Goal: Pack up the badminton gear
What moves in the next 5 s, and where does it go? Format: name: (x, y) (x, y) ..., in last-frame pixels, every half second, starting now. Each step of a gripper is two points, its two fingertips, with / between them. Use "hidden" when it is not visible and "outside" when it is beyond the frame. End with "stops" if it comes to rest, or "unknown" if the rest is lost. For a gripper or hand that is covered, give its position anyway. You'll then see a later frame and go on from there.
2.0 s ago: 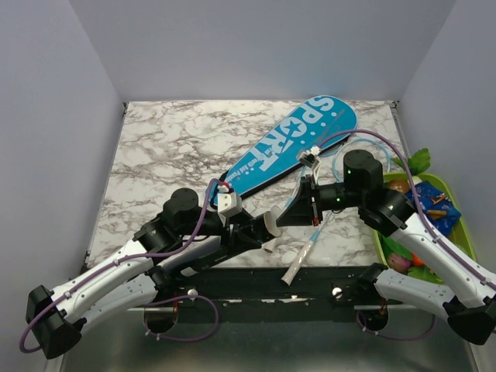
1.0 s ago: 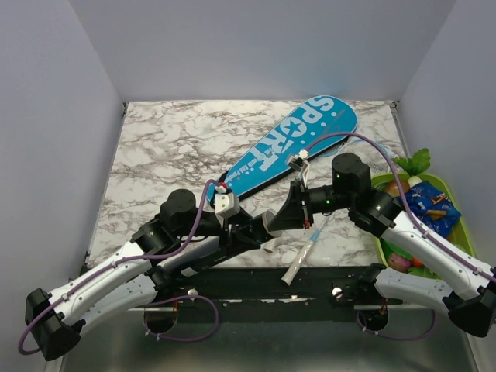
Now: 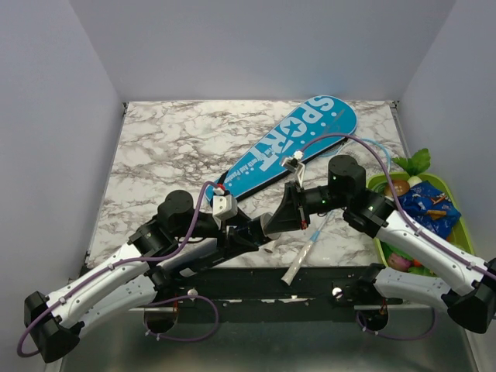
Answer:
black shuttlecock tube: (212, 251) (212, 251) (209, 254) (208, 255) (206, 255) (208, 252) (195, 219) (176, 181) (157, 169) (138, 175) (121, 182)
robot's left gripper: (258, 226)/(260, 247) (258, 227)/(259, 248) (256, 228)/(258, 250) (255, 231)/(255, 253) (254, 232)/(254, 254) (254, 227)/(257, 247) (252, 171)/(263, 191) (191, 134)/(208, 145) (156, 153)/(172, 158) (142, 142)/(164, 146) (207, 130)/(232, 141)
robot's right gripper: (264, 230)/(264, 230) (263, 232)/(262, 230) (262, 233)/(260, 228) (260, 231)/(258, 226) (267, 237)/(266, 232) (271, 242)/(271, 238) (314, 184)/(319, 179) (310, 207)/(317, 204) (302, 215)/(313, 213) (289, 217)/(302, 214) (292, 205)/(309, 205)

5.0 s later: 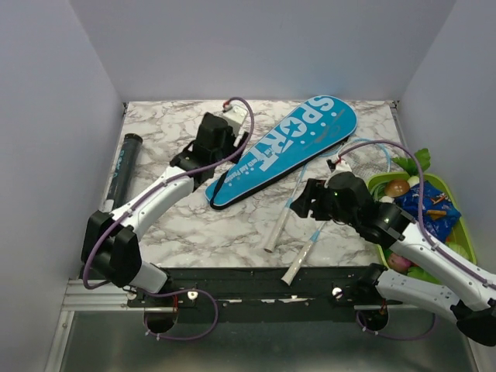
black shuttlecock tube: (120, 183) (102, 187) stops
blue SPORT racket bag: (287, 149) (288, 149) (288, 149) (288, 149) (288, 149) (289, 149) (283, 153) (264, 168) (254, 164) (250, 163) (249, 162)
robot's left gripper: (212, 133)/(236, 145) (252, 170)/(267, 188) (257, 174)/(269, 189) (264, 180)/(265, 181) (260, 178)/(268, 188) (264, 182)/(264, 182) (261, 176)/(261, 176) (245, 188)/(245, 188) (233, 189)/(233, 189) (224, 170)/(224, 170) (235, 176)/(235, 176)
robot's right gripper: (292, 204)/(310, 205) (303, 207)/(320, 210) (302, 216)/(318, 219) (303, 219)/(318, 222) (301, 222)/(316, 226) (301, 224)/(315, 227) (300, 225)/(314, 228) (296, 205)/(310, 209) (293, 179)/(307, 183) (295, 177)/(308, 180) (300, 180)/(306, 181)

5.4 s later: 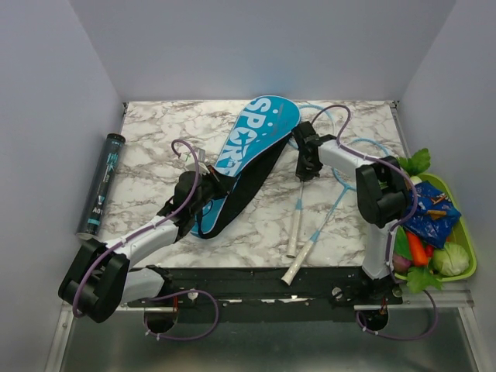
blue SPORT racket bag: (248, 162) (248, 161) (250, 161) (255, 162) (260, 163) (258, 167) stops
light-blue badminton racket: (306, 179) (317, 185) (324, 215) (317, 223) (311, 231) (285, 195) (271, 180) (270, 179) (269, 178) stops
robot's left gripper: (235, 177)/(235, 177) (235, 177)/(235, 177) (239, 169)/(239, 169) (249, 171)/(249, 171) (257, 177)/(257, 177) (258, 190)/(258, 190) (262, 197)/(262, 197) (266, 195)/(266, 195) stops
robot's right gripper: (304, 180)/(304, 180) (317, 180)/(317, 180) (330, 215)/(330, 215) (324, 231)/(324, 231) (312, 228)/(312, 228) (286, 196)/(286, 196) (272, 176)/(272, 176) (275, 176)/(288, 179) (282, 225)/(294, 226) (275, 236)/(286, 237) (276, 238)/(279, 238)

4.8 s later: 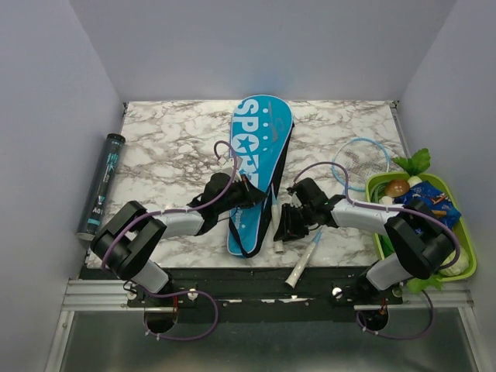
light-blue badminton racket: (267, 177) (264, 176) (260, 174) (259, 173) (258, 173) (258, 173) (258, 173) (256, 172) (254, 172) hidden hidden
robot's left gripper: (267, 194)/(267, 194) (269, 198)/(269, 198) (272, 196)/(272, 196) (269, 203)/(276, 203) (244, 187)/(247, 187) (231, 217)/(231, 217) (223, 213)/(223, 213) (230, 218)/(230, 218) (233, 218)/(233, 218) stops
robot's right gripper: (276, 239)/(280, 240) (272, 232)/(276, 233) (267, 230)/(270, 231) (265, 231)/(269, 231) (264, 230)/(267, 231) (264, 230)/(267, 231) (264, 230)/(267, 231) (262, 231)/(265, 232) (249, 232)/(253, 233) (242, 227)/(252, 229) (263, 225)/(276, 226)

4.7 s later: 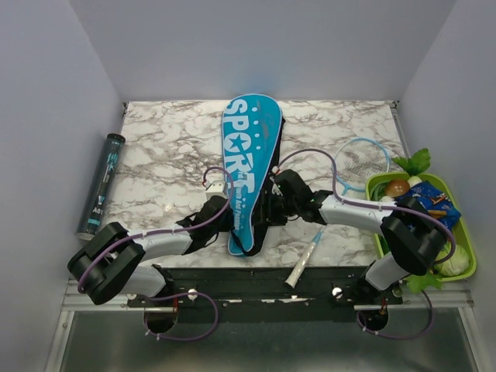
light-blue badminton racket: (337, 210) (337, 210) (337, 210) (338, 211) (337, 210) (334, 209) (331, 209) (326, 213) (320, 221) (314, 228) (296, 217)
robot's left gripper: (233, 217)/(233, 217) (234, 217)/(234, 217) (224, 215)/(228, 215) (238, 201)/(245, 201) (263, 189)/(272, 191) (272, 192)/(283, 196) (263, 193)/(273, 199) (267, 198)/(267, 198) (264, 191)/(264, 191) stops
robot's right gripper: (250, 223)/(260, 224) (284, 212)/(301, 216) (326, 198)/(342, 208) (336, 208)/(337, 209) (335, 207)/(335, 207) (333, 204)/(333, 204) (329, 206)/(329, 206) (325, 208)/(325, 208) (321, 219)/(321, 219) (315, 224)/(315, 224) (297, 215)/(297, 215)

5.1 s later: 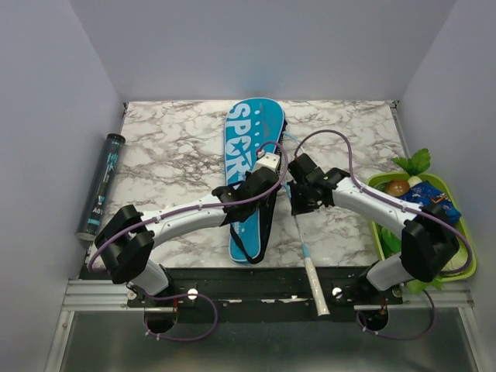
light-blue badminton racket: (292, 214) (272, 195) (271, 185) (268, 184) (268, 184) (266, 185) (264, 186) (263, 186) (262, 188) (260, 188) (258, 188)
robot's left gripper: (262, 191)/(262, 191) (263, 199)/(263, 199) (266, 200)/(266, 200) (266, 201)/(266, 201) (265, 202)/(265, 202) (266, 200)/(266, 200) (267, 200)/(267, 200) (267, 200)/(267, 200) (269, 195)/(277, 198) (244, 191)/(246, 191) (222, 219)/(222, 219)
robot's right gripper: (294, 213)/(294, 213) (271, 191)/(271, 191) (271, 173)/(275, 174) (277, 184)/(289, 185) (288, 225)/(297, 224) (290, 239)/(298, 238) (286, 240)/(289, 240) (286, 242)/(291, 243) (280, 244)/(285, 245) (276, 247)/(279, 248) (272, 245)/(276, 246)

